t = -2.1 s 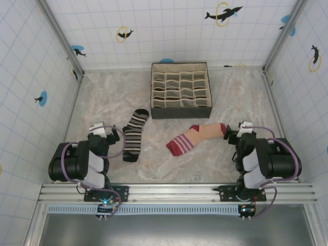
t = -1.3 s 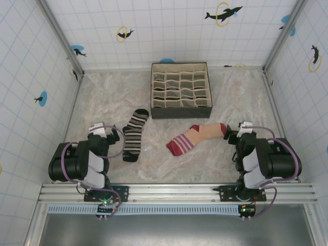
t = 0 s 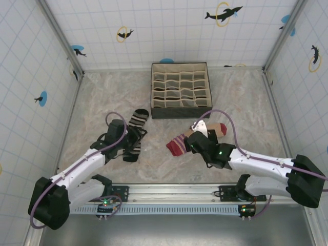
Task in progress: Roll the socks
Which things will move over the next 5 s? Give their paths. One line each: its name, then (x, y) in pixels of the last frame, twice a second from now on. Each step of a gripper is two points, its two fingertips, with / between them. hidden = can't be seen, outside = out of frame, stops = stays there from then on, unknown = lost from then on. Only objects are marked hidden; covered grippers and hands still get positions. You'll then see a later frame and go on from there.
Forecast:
tan and maroon sock: (195, 137) (195, 137) (195, 137) (195, 137) (195, 137) (195, 137) (196, 137) (198, 136) (201, 134) (204, 132) (205, 132)
robot's left gripper: (139, 139)/(146, 131) (155, 150)/(162, 142) (164, 149)/(172, 142) (169, 147)/(174, 143) (172, 147)/(172, 146) (173, 148)/(173, 147) (172, 149)/(172, 148) (168, 145)/(177, 139) (162, 143)/(170, 138) (167, 147)/(174, 145) (177, 144)/(183, 143)
robot's right gripper: (187, 137)/(206, 131) (186, 150)/(202, 143) (182, 159)/(196, 150) (180, 161)/(192, 153) (175, 162)/(186, 153) (172, 158)/(181, 150) (179, 154)/(179, 153) (179, 153)/(180, 152) (182, 150)/(183, 150) (187, 148)/(187, 149) (187, 147)/(187, 148)

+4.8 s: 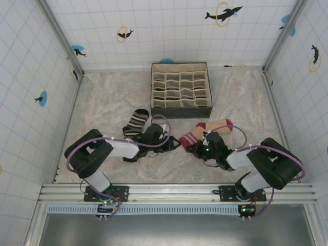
robot's left gripper: (173, 146)/(180, 144) (180, 142)/(185, 141) (183, 141)/(184, 141) (180, 140)/(180, 140) (177, 142)/(178, 142) (176, 143)/(177, 143) (172, 143)/(179, 141) (170, 138)/(179, 133) (169, 143)/(176, 140) (176, 144)/(182, 142) (183, 142)/(186, 141)
robot's right gripper: (187, 148)/(188, 148) (187, 147)/(187, 148) (185, 144)/(188, 147) (181, 139)/(192, 138) (179, 151)/(187, 144) (177, 151)/(183, 144) (182, 148)/(183, 147) (184, 147)/(185, 147) (186, 147)/(186, 147) stops

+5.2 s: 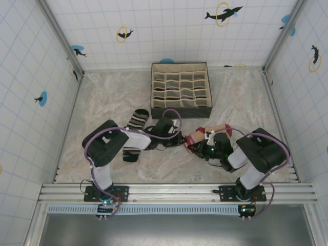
robot's left gripper: (185, 141)/(185, 141) (181, 139)/(181, 138) (177, 139)/(177, 139) (176, 140)/(176, 140) (176, 141)/(176, 141) (167, 140)/(177, 136) (161, 136)/(171, 132) (163, 138)/(171, 134) (171, 143)/(179, 140) (178, 141)/(184, 139) (184, 141)/(187, 140)
robot's right gripper: (188, 147)/(189, 148) (181, 137)/(190, 138) (178, 149)/(188, 142) (177, 149)/(183, 142) (181, 146)/(182, 146) (181, 146)/(183, 146) (183, 144)/(184, 144) (184, 144)/(185, 144) (187, 146)/(187, 146) stops

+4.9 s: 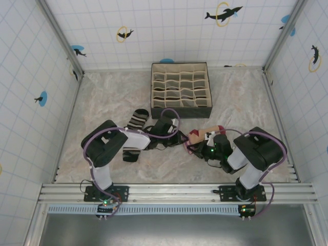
tan and maroon sock: (202, 136) (198, 134) (195, 133) (192, 134) (192, 134) (193, 132) (195, 131) (196, 131) (196, 131) (195, 132) (193, 133)
robot's left gripper: (183, 141)/(188, 140) (185, 140)/(186, 139) (174, 136)/(175, 135) (172, 138)/(173, 137) (172, 139)/(173, 138) (169, 139)/(177, 135) (167, 132)/(176, 128) (169, 135)/(177, 131) (173, 138)/(180, 135) (179, 136)/(181, 135) (176, 135)/(178, 135)
robot's right gripper: (188, 147)/(189, 148) (187, 143)/(191, 147) (180, 142)/(190, 140) (173, 151)/(180, 143) (176, 148)/(180, 143) (182, 145)/(183, 144) (184, 145)/(185, 144) (184, 144)/(185, 144) (183, 144)/(184, 144) (184, 145)/(184, 145) (183, 142)/(189, 143)

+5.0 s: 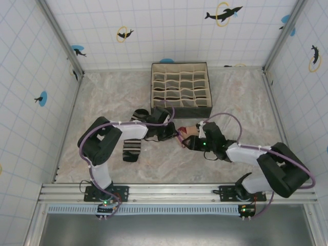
robot's left gripper: (177, 135)/(178, 135) (174, 136)/(175, 136) (174, 138)/(175, 138) (173, 138)/(174, 138) (166, 139)/(175, 135) (164, 135)/(173, 131) (166, 136)/(173, 132) (172, 139)/(179, 137) (177, 137)/(180, 136) (177, 135)/(178, 134) (173, 136)/(173, 135)
robot's right gripper: (183, 142)/(189, 143) (174, 148)/(183, 141) (175, 150)/(180, 142) (179, 145)/(180, 144) (180, 145)/(181, 144) (181, 144)/(182, 143) (182, 143)/(183, 143) (181, 144)/(182, 144) (182, 144)/(183, 144) (179, 143)/(185, 143) (175, 147)/(184, 140)

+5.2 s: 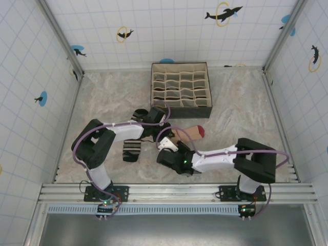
robot's left gripper: (173, 136)/(173, 136) (172, 137)/(173, 137) (165, 137)/(174, 132) (160, 131)/(170, 126) (159, 132)/(169, 127) (163, 135)/(171, 131) (170, 139)/(178, 135) (175, 135)/(178, 134) (175, 133)/(176, 132) (171, 135)/(172, 134) (170, 136)/(171, 136)
robot's right gripper: (172, 149)/(180, 141) (175, 146)/(179, 140) (177, 144)/(178, 143) (178, 142)/(179, 141) (178, 141)/(179, 140) (180, 142)/(181, 142) (182, 141)/(183, 142) (182, 141)/(183, 142) (180, 139)/(187, 141) (175, 145)/(186, 139) (171, 147)/(179, 139)

